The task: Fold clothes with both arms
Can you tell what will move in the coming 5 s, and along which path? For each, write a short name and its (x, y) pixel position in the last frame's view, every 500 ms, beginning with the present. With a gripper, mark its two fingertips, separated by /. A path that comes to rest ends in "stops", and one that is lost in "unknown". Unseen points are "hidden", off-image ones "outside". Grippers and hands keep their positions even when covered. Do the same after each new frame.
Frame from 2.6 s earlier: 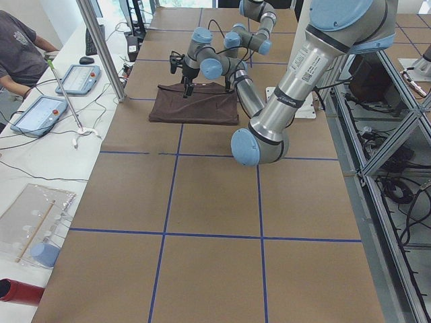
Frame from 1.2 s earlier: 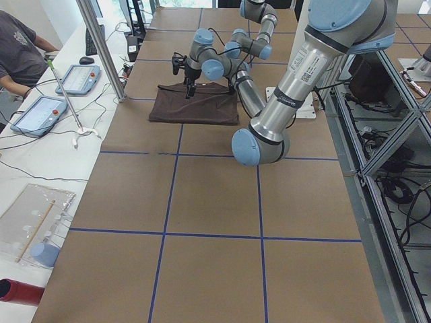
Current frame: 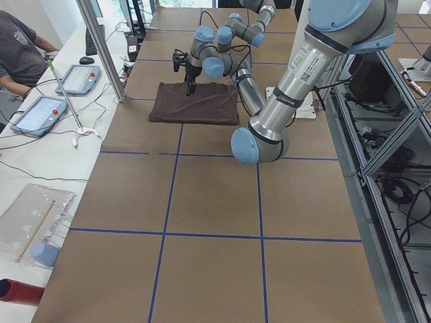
robot's left gripper: (188, 96)/(186, 83) (190, 97)/(189, 83) (216, 109)/(212, 96) (231, 119)/(224, 108) (236, 124)/(229, 114) (236, 127)/(229, 117) (236, 127)/(230, 118) (234, 125)/(231, 121) (233, 121)/(233, 121) (233, 119)/(233, 119) (233, 118)/(233, 117)
robot's right gripper: (225, 77)/(224, 66) (218, 71)/(217, 61) (220, 69)/(219, 62) (220, 70)/(220, 63) (220, 70)/(221, 63) (220, 70)/(221, 63) (220, 70)/(221, 63) (220, 69)/(221, 62) (220, 69)/(220, 62) (220, 71)/(224, 64) (223, 78)/(233, 72)

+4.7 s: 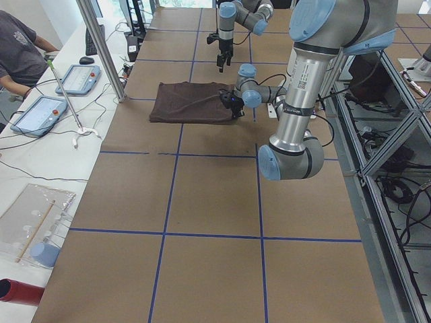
dark brown garment: (195, 103) (194, 103) (194, 102) (194, 102) (194, 102) (194, 102) (195, 102) (195, 102) (196, 102) (198, 102) (206, 102)
robot's left gripper: (233, 119)/(233, 118) (232, 117)/(232, 117) (232, 113)/(232, 113) (232, 113)/(232, 112) (232, 113)/(232, 112) (232, 113)/(232, 112) (232, 113)/(232, 112) (232, 112)/(232, 112) (232, 112)/(232, 111) (235, 106)/(235, 105) (252, 100)/(252, 100)
robot's right gripper: (221, 73)/(228, 66) (223, 81)/(234, 75) (224, 90)/(234, 85) (227, 94)/(238, 88) (229, 95)/(240, 90) (229, 96)/(240, 91) (230, 96)/(238, 92) (231, 96)/(237, 93) (233, 94)/(234, 94) (234, 90)/(235, 90) (243, 84)/(243, 84)

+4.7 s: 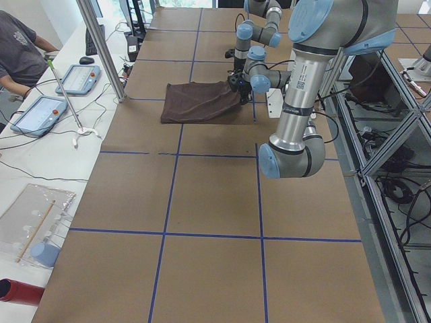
robot's left gripper: (240, 103)/(240, 103) (254, 99)/(254, 98) (243, 96)/(243, 96) (218, 98)/(218, 98) (205, 103)/(205, 103) (203, 104)/(203, 103) (184, 111)/(183, 108) (166, 117)/(163, 104) (174, 113)/(171, 99) (194, 113)/(189, 100) (193, 114)/(188, 101)
robot's right gripper: (237, 87)/(238, 87) (243, 84)/(243, 83) (229, 77)/(229, 77) (213, 78)/(214, 78) (204, 83)/(205, 83) (201, 85)/(201, 85) (180, 85)/(184, 84) (163, 77)/(174, 74) (158, 64)/(169, 61) (158, 50)/(167, 45) (158, 47)/(166, 43)

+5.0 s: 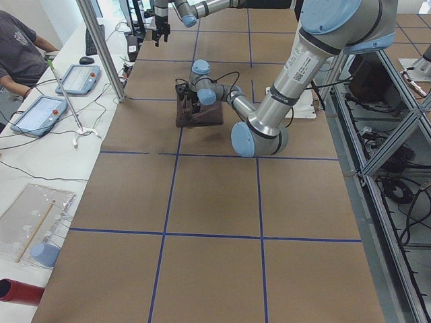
robot's left gripper: (194, 113)/(189, 101) (178, 116)/(174, 103) (156, 118)/(153, 104) (132, 139)/(134, 124) (124, 160)/(135, 146) (140, 187)/(157, 172) (158, 218)/(174, 201) (175, 236)/(187, 215) stops
robot's right gripper: (158, 47)/(166, 43) (158, 47)/(166, 42) (161, 45)/(169, 41) (174, 37)/(178, 31) (189, 19)/(189, 13) outside outside outside (218, 0)/outside (216, 2)/outside (214, 3)/outside

